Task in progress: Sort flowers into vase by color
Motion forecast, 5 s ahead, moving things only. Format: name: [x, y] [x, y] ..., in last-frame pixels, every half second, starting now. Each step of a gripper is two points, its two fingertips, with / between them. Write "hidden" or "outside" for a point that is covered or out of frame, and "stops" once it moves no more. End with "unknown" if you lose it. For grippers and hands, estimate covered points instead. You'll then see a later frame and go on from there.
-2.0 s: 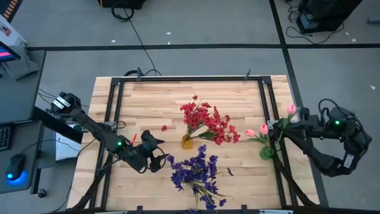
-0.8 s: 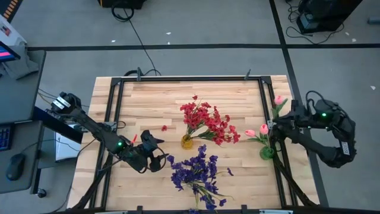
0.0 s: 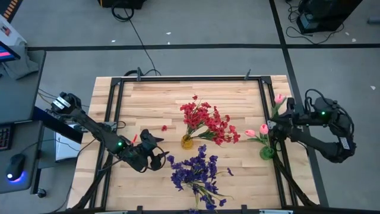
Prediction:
pink tulip: [275, 117] [278, 117] [281, 117] [280, 119] [278, 121] [277, 122] [276, 124] [274, 125] [270, 124] stops
robot's right gripper: [270, 120]/[270, 120] [267, 123]/[266, 123] [274, 124]/[274, 123] [279, 128]/[279, 128] [276, 130]/[276, 129] [274, 128]/[274, 128] [273, 128]/[273, 128] [273, 131]/[273, 131] [273, 131]/[273, 130] [273, 134]/[273, 131] [274, 122]/[275, 120]

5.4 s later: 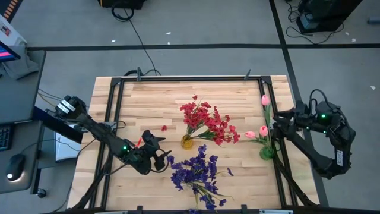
robot's right gripper: [272, 118]/[274, 114] [270, 117]/[273, 109] [269, 102]/[272, 98] [273, 90]/[273, 90] [275, 85]/[275, 85] [265, 88]/[265, 88] [258, 86]/[258, 86] [257, 90]/[257, 90] [257, 93]/[257, 93] stops

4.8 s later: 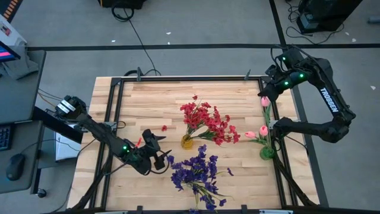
pink tulip: [268, 124] [268, 123] [268, 123] [270, 125] [273, 127] [273, 128] [273, 130] [273, 133] stops
green glass vase: [267, 153] [267, 153] [267, 153] [267, 156] [268, 159] [268, 159] [268, 161] [268, 162] stops
pair of pink tulips: [259, 138] [259, 138] [259, 138] [261, 139] [261, 142] [261, 143] [262, 144] [262, 146] stops
robot's right gripper: [258, 96]/[258, 96] [258, 94]/[258, 94] [256, 92]/[256, 92] [255, 98]/[255, 98] [257, 101]/[257, 101] [257, 102]/[257, 102] [257, 107]/[257, 107] [258, 112]/[258, 112] [261, 112]/[261, 112] [271, 93]/[272, 92] [274, 110]/[275, 106]

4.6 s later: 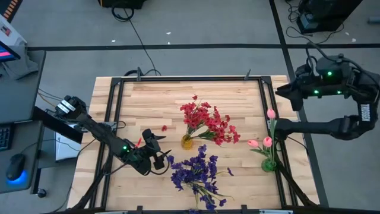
robot's right gripper: [274, 93]/[275, 90] [280, 109]/[281, 105] [284, 110]/[285, 107] [285, 98]/[285, 98] [276, 110]/[276, 110] [277, 115]/[277, 115] [271, 123]/[271, 123] [275, 126]/[275, 126] [277, 132]/[277, 132] [273, 127]/[273, 125] [268, 125]/[269, 122]

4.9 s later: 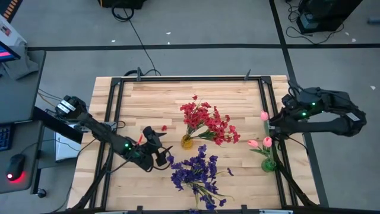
pink tulip: [269, 137] [269, 137] [269, 137] [269, 137] [270, 136] [273, 135] [276, 136] [277, 137] [278, 139] [278, 142] [278, 145]
robot's right gripper: [269, 126]/[270, 122] [267, 126]/[267, 122] [263, 126]/[264, 122] [263, 125]/[263, 124] [265, 124]/[265, 124] [270, 124]/[270, 123] [274, 124]/[274, 124] [273, 127]/[273, 127] [277, 128]/[277, 128] [277, 133]/[277, 133] [279, 139]/[279, 139]

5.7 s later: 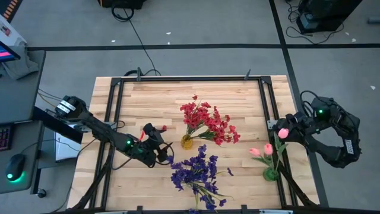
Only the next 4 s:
robot's left gripper: [167, 130]/[173, 142] [166, 130]/[172, 142] [167, 131]/[173, 143] [170, 141]/[173, 155] [160, 124]/[163, 138] [151, 117]/[151, 132] [156, 116]/[158, 130] stops
robot's right gripper: [280, 141]/[279, 140] [285, 148]/[281, 144] [289, 147]/[284, 140] [295, 141]/[291, 134] [301, 105]/[302, 97] [290, 94]/[292, 87] [283, 94]/[283, 89] [268, 117]/[266, 112] [263, 123]/[261, 117]

